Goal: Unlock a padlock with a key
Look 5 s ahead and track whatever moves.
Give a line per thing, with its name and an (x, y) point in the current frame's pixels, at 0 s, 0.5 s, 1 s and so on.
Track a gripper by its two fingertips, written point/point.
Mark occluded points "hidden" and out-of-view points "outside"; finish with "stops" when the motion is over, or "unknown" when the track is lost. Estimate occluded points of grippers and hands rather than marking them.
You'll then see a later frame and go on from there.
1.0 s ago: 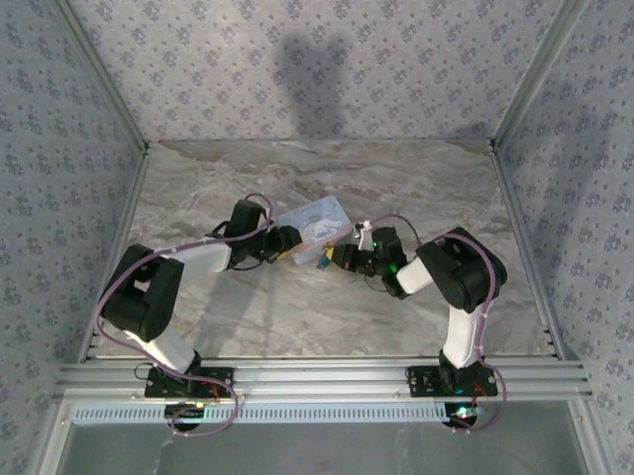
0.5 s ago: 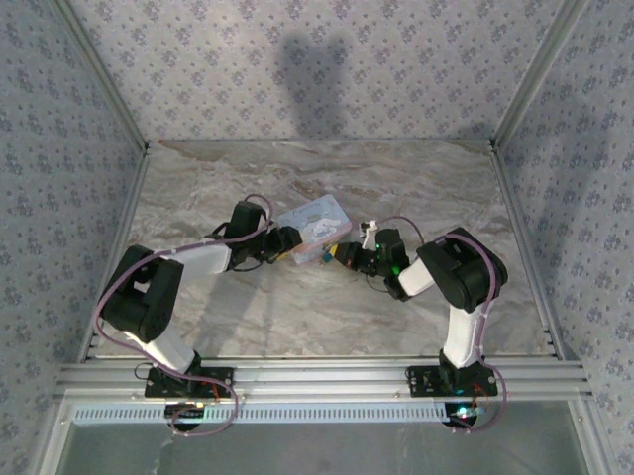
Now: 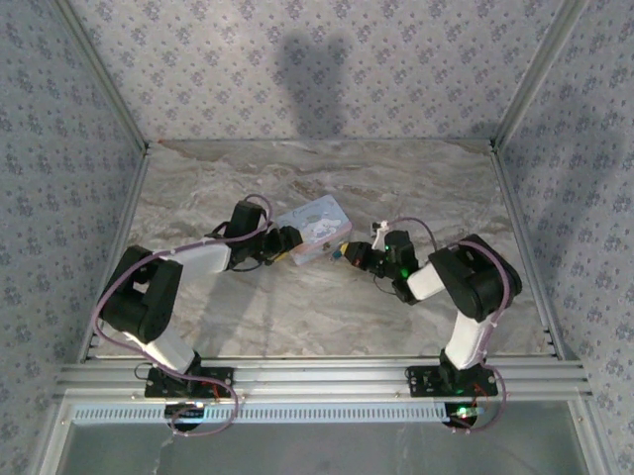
small blue padlock with keys: (337, 254) (351, 249) (357, 282) (366, 312) (358, 318) stops
robot's left gripper: (286, 249)/(301, 239) (258, 230)/(280, 217) (220, 221)/(250, 213) (214, 228)/(246, 220) (213, 230)/(246, 222) (214, 232)/(247, 224) (208, 227)/(240, 217) (182, 221)/(217, 212) (180, 234)/(215, 226) (179, 225)/(215, 221) (179, 228)/(214, 224)
robot's right gripper: (342, 246)/(342, 246) (356, 240)/(356, 240) (360, 260)/(360, 260) (364, 305)/(364, 305) (349, 307)/(349, 307) (343, 302)/(351, 300) (357, 263)/(376, 259) (406, 234)/(441, 236) (422, 231)/(458, 234) (419, 227)/(453, 226) (423, 222)/(457, 222)

